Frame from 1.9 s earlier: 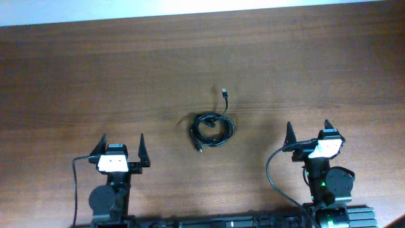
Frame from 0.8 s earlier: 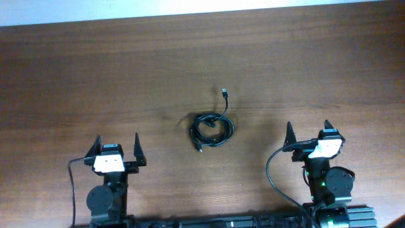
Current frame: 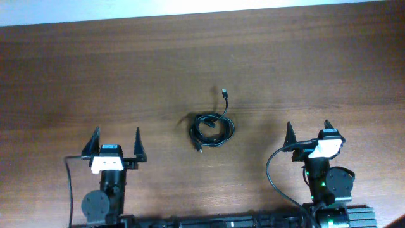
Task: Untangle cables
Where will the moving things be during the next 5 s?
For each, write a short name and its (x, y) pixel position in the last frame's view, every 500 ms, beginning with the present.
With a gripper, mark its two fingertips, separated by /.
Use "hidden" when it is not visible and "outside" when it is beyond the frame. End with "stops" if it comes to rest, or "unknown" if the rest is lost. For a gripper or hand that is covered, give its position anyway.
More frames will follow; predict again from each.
black cable bundle: (212, 128) (212, 128) (212, 128) (198, 114) (194, 108) (194, 108) (191, 100) (187, 106) (192, 100) (194, 98) (198, 114)
robot's left gripper: (99, 128)/(136, 128) (144, 87)/(174, 96) (192, 109)/(217, 121) (184, 121)/(185, 120) (171, 108)/(190, 107) (173, 100)/(182, 102) (177, 98)/(178, 98) (172, 110)/(173, 110) (177, 99)/(178, 99) (175, 96)/(177, 96) (167, 97)/(185, 93)
robot's right gripper: (289, 123)/(323, 121) (289, 123)/(323, 121) (289, 123)/(323, 121) (289, 123)/(323, 121) (289, 123)/(323, 121) (289, 123)/(323, 121) (289, 123)/(323, 121) (261, 140)/(281, 127) (243, 99)/(250, 96) (192, 102)/(198, 107) (202, 103)/(203, 103)

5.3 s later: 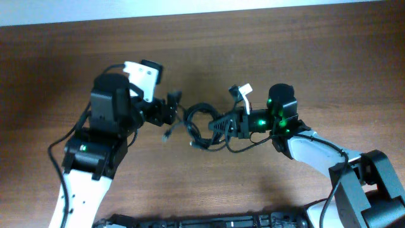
black cable bundle: (202, 127) (204, 139) (197, 118) (184, 99) (178, 96) (182, 98) (182, 97) (186, 99) (199, 106) (178, 99) (180, 99)
robot's left gripper: (149, 82)/(179, 92) (183, 114)/(195, 132) (183, 109)/(183, 109) (169, 104)/(169, 104) (165, 98)/(165, 98) (173, 101)/(173, 101) (167, 98)/(167, 98) (169, 98)/(169, 98) (198, 106)/(198, 106) (167, 95)/(167, 95) (170, 97)/(170, 97)
robot's right gripper: (210, 126)/(210, 125) (213, 139)/(213, 138) (211, 134)/(210, 122) (199, 111)/(211, 118) (201, 111)/(205, 112) (198, 109)/(198, 110) (198, 105)/(201, 110) (194, 111)/(194, 111) (199, 105)/(207, 112) (177, 137)/(190, 128) (178, 133)/(186, 127)

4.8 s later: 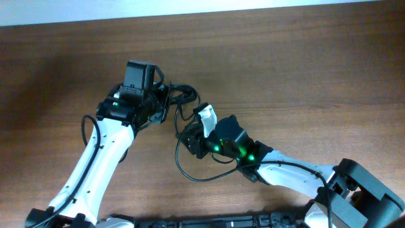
black cable bundle: (178, 99) (182, 100) (184, 103) (195, 104) (206, 105) (208, 100) (199, 90) (201, 90) (208, 94) (197, 91) (198, 106)
robot's left gripper: (168, 97)/(168, 97) (173, 98)/(173, 98) (173, 101)/(173, 101) (171, 96)/(171, 96) (198, 103)/(198, 103) (204, 103)/(204, 103) (187, 86)/(187, 86) (197, 91)/(197, 91) (205, 95)/(205, 95) (192, 83)/(192, 83) (186, 96)/(186, 96)
robot's right gripper: (177, 135)/(185, 129) (177, 133)/(186, 127) (172, 129)/(178, 123) (199, 109)/(199, 109) (212, 81)/(213, 81) (213, 86)/(214, 86) (214, 90)/(228, 81) (199, 101)/(208, 94) (215, 92)/(215, 92) (211, 98)/(230, 92) (205, 115)/(219, 107)

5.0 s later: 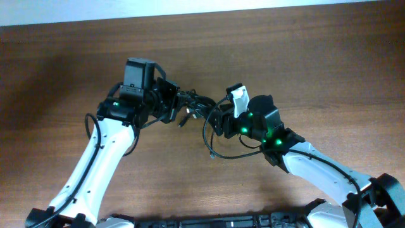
black cable bundle: (198, 106) (196, 106) (202, 108) (200, 107) (205, 109) (207, 106) (196, 103) (186, 100) (190, 108) (196, 110) (204, 109)
robot's left gripper: (186, 96)/(186, 96) (184, 96)/(184, 96) (194, 99)/(194, 99) (181, 94)/(181, 94) (202, 110)/(211, 114) (189, 110)/(214, 106) (178, 95)/(179, 94) (182, 95)/(182, 94) (181, 112)/(182, 112) (190, 111)/(191, 112) (170, 94)/(187, 102)
robot's right gripper: (205, 115)/(219, 107) (203, 127)/(216, 120) (209, 119)/(212, 118) (228, 105)/(241, 102) (219, 110)/(219, 110) (226, 102)/(226, 102) (214, 115)/(227, 119) (200, 116)/(213, 112) (233, 102)/(243, 102) (217, 110)/(225, 98) (219, 98)/(219, 98)

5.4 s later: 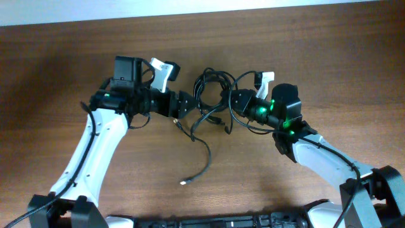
black cable bundle: (211, 108) (204, 108) (200, 105) (192, 102) (186, 100) (185, 102) (190, 107) (198, 109) (198, 127) (196, 133) (199, 115)
robot's left gripper: (178, 96)/(197, 102) (188, 90)/(189, 90) (177, 91)/(193, 97) (194, 97)/(195, 97) (176, 92)/(176, 93) (170, 95)/(170, 95) (182, 105)/(182, 106) (199, 103)/(199, 103) (192, 118)/(192, 118) (188, 130)/(189, 131) (185, 120)/(196, 132)
robot's right gripper: (223, 94)/(223, 94) (213, 96)/(213, 96) (211, 91)/(211, 91) (209, 93)/(209, 93) (203, 120)/(215, 111) (191, 126)/(191, 126) (207, 90)/(207, 90) (202, 107)/(203, 107) (213, 103)/(231, 88) (212, 138)/(216, 124) (205, 112)/(205, 112)

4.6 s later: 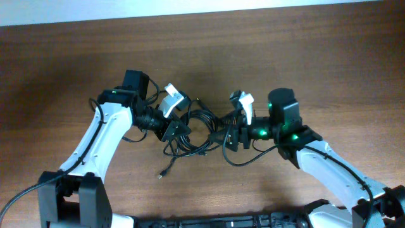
black cable bundle: (195, 134) (201, 110) (203, 103) (206, 104) (190, 98) (168, 93) (172, 88) (182, 91) (193, 94) (204, 97) (186, 84)
robot's left gripper: (189, 130)/(190, 131) (179, 108)/(195, 121) (193, 119)/(210, 96) (204, 122)/(211, 101) (178, 100)/(179, 100) (156, 89)/(157, 89) (164, 84)/(165, 84) (151, 87)/(152, 87) (172, 98)/(172, 98) (201, 96)/(202, 95) (176, 74)/(176, 73)
robot's right gripper: (210, 137)/(215, 123) (211, 103)/(212, 103) (218, 96)/(219, 96) (216, 95)/(217, 95) (204, 114)/(221, 115) (207, 124)/(224, 109) (189, 115)/(205, 98) (187, 115)/(187, 114) (204, 77)/(204, 76) (206, 49)/(206, 49) (191, 76)/(193, 75)

